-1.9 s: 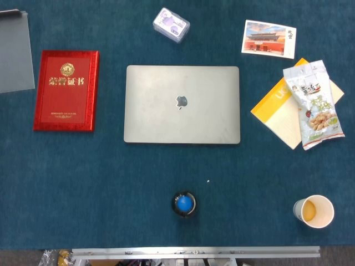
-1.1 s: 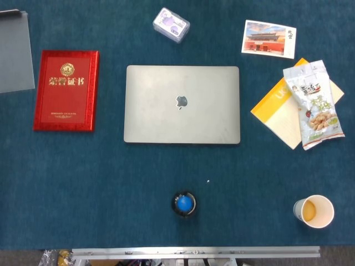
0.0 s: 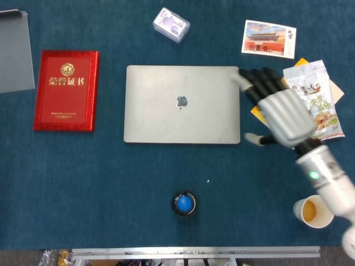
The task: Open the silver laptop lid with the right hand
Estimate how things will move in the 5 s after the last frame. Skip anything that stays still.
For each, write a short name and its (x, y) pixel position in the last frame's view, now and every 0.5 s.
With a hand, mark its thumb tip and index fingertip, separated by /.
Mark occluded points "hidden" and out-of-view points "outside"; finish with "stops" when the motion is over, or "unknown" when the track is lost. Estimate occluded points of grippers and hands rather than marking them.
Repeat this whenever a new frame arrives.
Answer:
silver laptop: (182, 104) (182, 104) (182, 104) (182, 104) (182, 104) (181, 104) (180, 99) (180, 93) (181, 89) stops
left robot hand: outside outside outside outside outside outside outside outside outside (19, 157)/(31, 126) (54, 156)/(73, 129)
right robot hand: (246, 136)/(232, 75) (203, 142)/(179, 90) (183, 146)/(156, 98) (180, 145)/(154, 99) (177, 146)/(149, 101) (176, 145)/(149, 100) (174, 138)/(147, 99) (173, 127)/(146, 93) (174, 113)/(148, 79) (173, 101)/(147, 67) (175, 93)/(148, 58)

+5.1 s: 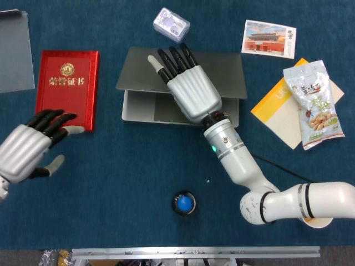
silver laptop: (181, 88) (181, 88) (181, 88) (181, 88) (181, 88) (181, 88) (181, 88) (182, 76) (183, 66) (184, 63) (184, 63)
left robot hand: (63, 156)/(84, 129) (98, 157)/(124, 130) (116, 153)/(142, 128) (121, 149)/(145, 125) (120, 151)/(144, 127) (120, 152)/(144, 128) (119, 152)/(143, 128) (119, 152)/(143, 128) (120, 152)/(143, 128) (117, 150)/(141, 125) (96, 138)/(116, 109)
right robot hand: (176, 91)/(149, 57) (175, 90)/(148, 55) (174, 88)/(146, 54) (174, 88)/(146, 53) (175, 89)/(148, 55) (182, 78)/(157, 40) (198, 55)/(175, 11) (216, 30)/(198, 0) (233, 15)/(218, 0) (236, 11)/(223, 0) (248, 26)/(238, 0)

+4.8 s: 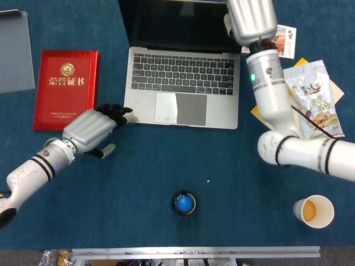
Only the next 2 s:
left robot hand: (114, 145)/(137, 119) (69, 128)/(84, 95) (26, 123)/(31, 84) (1, 130)/(0, 90) outside
right robot hand: (227, 16)/(214, 0) (279, 41)/(275, 0) (319, 72)/(323, 16) (331, 100)/(339, 45) (329, 108)/(337, 54)

